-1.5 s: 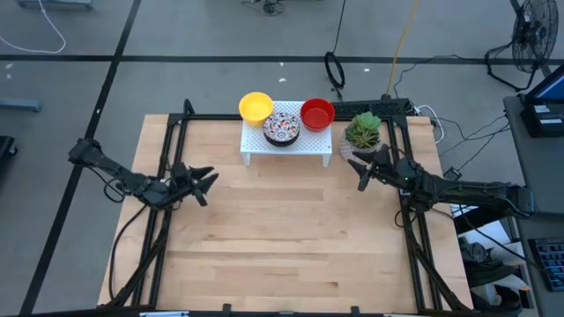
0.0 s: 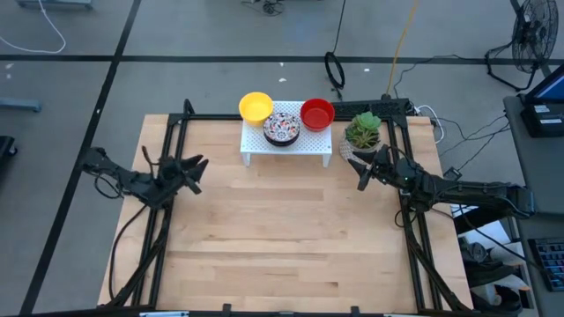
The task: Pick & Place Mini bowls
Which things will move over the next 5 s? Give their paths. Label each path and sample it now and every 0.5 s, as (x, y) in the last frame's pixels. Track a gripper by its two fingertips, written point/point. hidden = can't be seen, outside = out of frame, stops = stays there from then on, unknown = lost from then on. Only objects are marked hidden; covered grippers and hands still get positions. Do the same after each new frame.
robot's right gripper: (349, 158)/(353, 152) (353, 154)/(357, 148) (365, 146)/(369, 141) (370, 145)/(374, 139) (370, 144)/(374, 139) (369, 147)/(372, 141) (369, 145)/(373, 139) (371, 140)/(375, 134) stops

